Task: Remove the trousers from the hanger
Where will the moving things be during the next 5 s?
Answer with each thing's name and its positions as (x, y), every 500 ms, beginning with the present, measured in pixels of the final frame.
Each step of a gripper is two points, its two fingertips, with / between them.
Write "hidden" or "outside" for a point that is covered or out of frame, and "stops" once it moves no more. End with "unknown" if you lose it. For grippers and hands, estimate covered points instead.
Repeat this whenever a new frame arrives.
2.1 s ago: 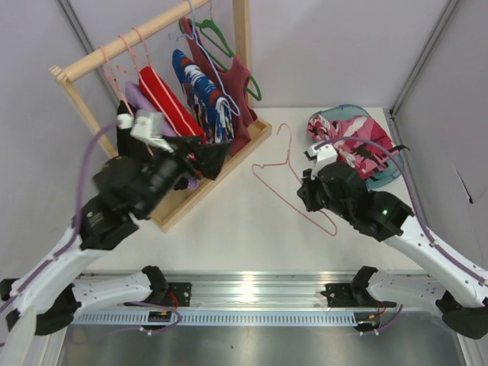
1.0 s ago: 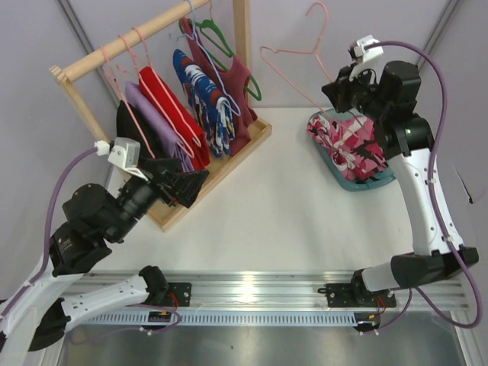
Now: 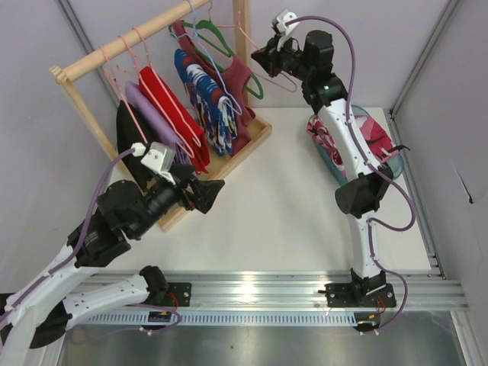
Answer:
pink wire hanger: (242, 41) (239, 29) (232, 39) (232, 40) (235, 40) (233, 44) (245, 122) (241, 122) stops
maroon top on green hanger: (223, 80) (223, 78) (211, 61) (209, 60) (221, 77) stops
robot's right gripper: (254, 55)/(254, 55) (246, 40)/(246, 40) (236, 47)/(237, 46) (236, 46)/(236, 46) (228, 56)/(250, 42) (239, 49)/(259, 37) (248, 71)/(250, 70) (252, 78)/(257, 76) (258, 135)/(271, 126) (262, 145)/(275, 137) (270, 146)/(270, 146)

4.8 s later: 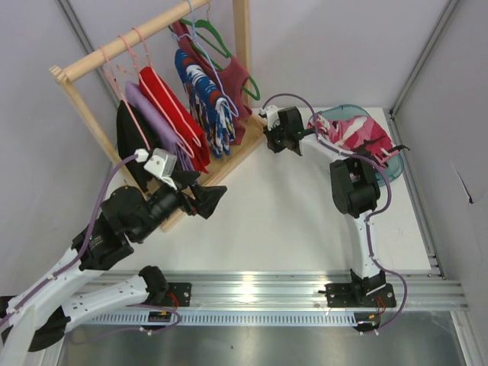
pink wire hanger: (241, 122) (241, 113) (248, 43) (238, 40) (231, 36) (228, 37) (227, 41) (230, 44) stops
robot's left gripper: (200, 173)/(226, 186) (201, 173)/(226, 186) (196, 175)/(220, 189) (194, 174)/(217, 188) (191, 174)/(216, 189) (188, 176)/(212, 191) (186, 176)/(209, 191) (178, 178)/(201, 192) (170, 183)/(194, 194) (184, 189)/(209, 197) (197, 167)/(225, 172)
robot's right gripper: (270, 147)/(270, 146) (271, 142)/(271, 142) (272, 91)/(273, 91) (264, 78)/(264, 78) (247, 76)/(248, 75) (242, 78)/(242, 78) (237, 87)/(257, 75) (273, 74)/(301, 60) (320, 136)/(351, 126) (319, 169)/(347, 168) (319, 166)/(347, 166)

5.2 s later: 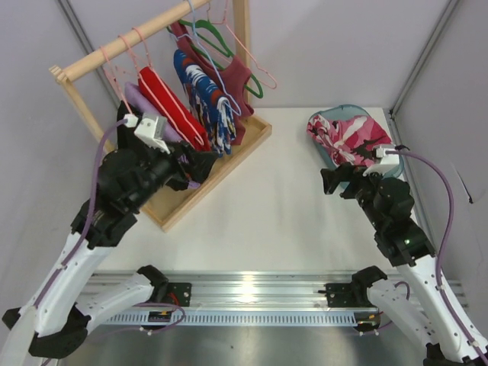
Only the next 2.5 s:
robot's left gripper: (189, 145)/(216, 152) (163, 188)/(187, 195) (162, 209)/(183, 210) stops
robot's right gripper: (323, 169)/(350, 169) (324, 188)/(349, 190) (324, 204)/(345, 207) (323, 204)/(344, 208) (322, 201)/(343, 205) (322, 200)/(343, 204)

